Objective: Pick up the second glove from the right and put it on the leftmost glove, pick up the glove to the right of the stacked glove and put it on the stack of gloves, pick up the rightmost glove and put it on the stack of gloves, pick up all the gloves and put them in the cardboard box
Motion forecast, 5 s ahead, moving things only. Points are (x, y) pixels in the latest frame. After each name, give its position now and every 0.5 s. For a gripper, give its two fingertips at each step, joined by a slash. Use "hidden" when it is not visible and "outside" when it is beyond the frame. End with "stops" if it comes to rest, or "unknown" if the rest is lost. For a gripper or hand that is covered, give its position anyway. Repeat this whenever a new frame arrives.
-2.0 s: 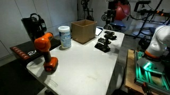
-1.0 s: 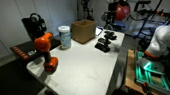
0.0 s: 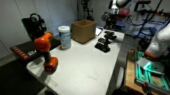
black work glove: (110, 37) (110, 37) (110, 37) (110, 37) (110, 37) (110, 35) (111, 32) (108, 36) (104, 40) (101, 44) (101, 45)
gripper: (112, 29)/(108, 30) (118, 32)/(113, 33) (116, 34)/(112, 35) (115, 36)/(112, 37) (112, 37)/(112, 37) (113, 34)/(113, 34) (113, 29)/(113, 29) (109, 32)/(109, 32) (105, 37)/(105, 37) (104, 39)/(103, 39) (104, 35)/(102, 37)

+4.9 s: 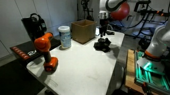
black and grey patterned glove: (104, 41) (104, 41) (104, 41) (104, 41) (104, 41) (104, 40) (104, 36) (103, 35) (103, 41) (104, 43) (104, 43)
gripper: (104, 36)/(102, 37) (107, 33)/(104, 36) (109, 36)/(107, 39) (109, 39)/(106, 41) (107, 41)/(106, 42) (107, 41)/(106, 41) (107, 33)/(107, 33) (107, 34)/(107, 34) (107, 40)/(107, 41) (107, 40)/(106, 41) (109, 31)/(106, 33)

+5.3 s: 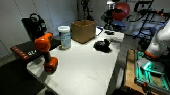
gripper: (110, 26)/(106, 27) (112, 25)/(107, 25) (111, 25)/(107, 25) (112, 28)/(109, 29) (112, 29)/(108, 30) (110, 32)/(107, 33) (108, 32)/(108, 32) (109, 30)/(109, 30) (109, 28)/(109, 28) stops

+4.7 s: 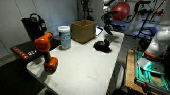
black and grey patterned glove: (108, 30) (108, 30) (108, 32) (107, 38) (105, 42) (104, 43) stops
gripper: (108, 28)/(108, 28) (109, 28)/(109, 28) (109, 28)/(109, 28) (107, 33)/(107, 33) (103, 39)/(103, 39) (104, 40)/(101, 40) (105, 37)/(99, 37) (106, 38)/(101, 38) (108, 40)/(104, 40) (107, 42)/(104, 42) (104, 44)/(103, 44)

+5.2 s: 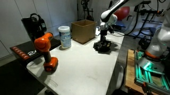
black work glove: (101, 46) (101, 47) (100, 46) (99, 42) (97, 34) (95, 24) (93, 15) (91, 9) hidden hidden hidden
black and grey patterned glove: (103, 45) (102, 46) (101, 45) (100, 41) (98, 33) (96, 22) (93, 13) (91, 7) hidden hidden hidden
black and grey patterned glove: (103, 44) (103, 44) (102, 44) (100, 40) (98, 31) (96, 21) (93, 12) (90, 7) (83, 24) hidden hidden
black work glove: (102, 48) (102, 48) (101, 48) (100, 45) (98, 37) (95, 26) (92, 18) (90, 12) hidden hidden hidden
gripper: (104, 45)/(102, 45) (103, 46)/(102, 46) (101, 46)/(101, 46) (99, 41)/(99, 41) (99, 38)/(99, 38) (96, 27)/(95, 27) (95, 11)/(95, 9) (92, 9)/(92, 7) (92, 11)/(89, 6) (94, 11)/(90, 5) (100, 11)/(96, 8)

